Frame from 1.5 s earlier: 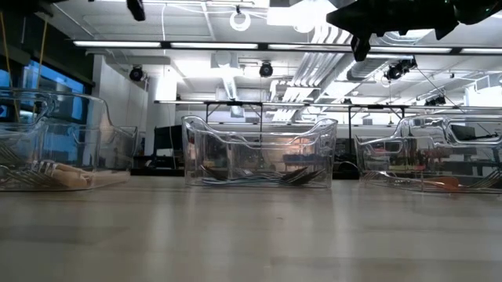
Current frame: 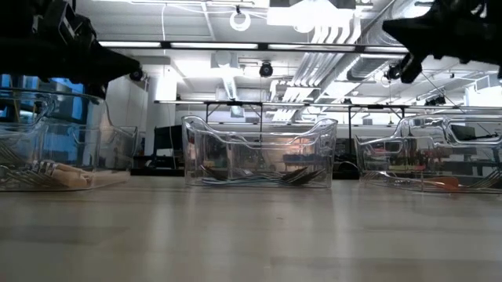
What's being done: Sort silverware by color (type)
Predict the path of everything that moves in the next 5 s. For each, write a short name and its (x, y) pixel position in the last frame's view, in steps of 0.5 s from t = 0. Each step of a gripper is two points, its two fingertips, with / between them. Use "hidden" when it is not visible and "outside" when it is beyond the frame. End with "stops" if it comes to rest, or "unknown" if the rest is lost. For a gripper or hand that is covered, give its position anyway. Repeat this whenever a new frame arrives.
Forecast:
robot's left gripper: (141, 67)/(141, 67) (141, 69)/(141, 69) (139, 66)/(139, 66) (132, 67)/(132, 67) (126, 63)/(126, 63) stops
robot's right gripper: (379, 26)/(379, 26) (378, 78)/(378, 78) (377, 107)/(377, 107) (381, 71)/(381, 71) (381, 80)/(381, 80) (381, 84)/(381, 84) stops

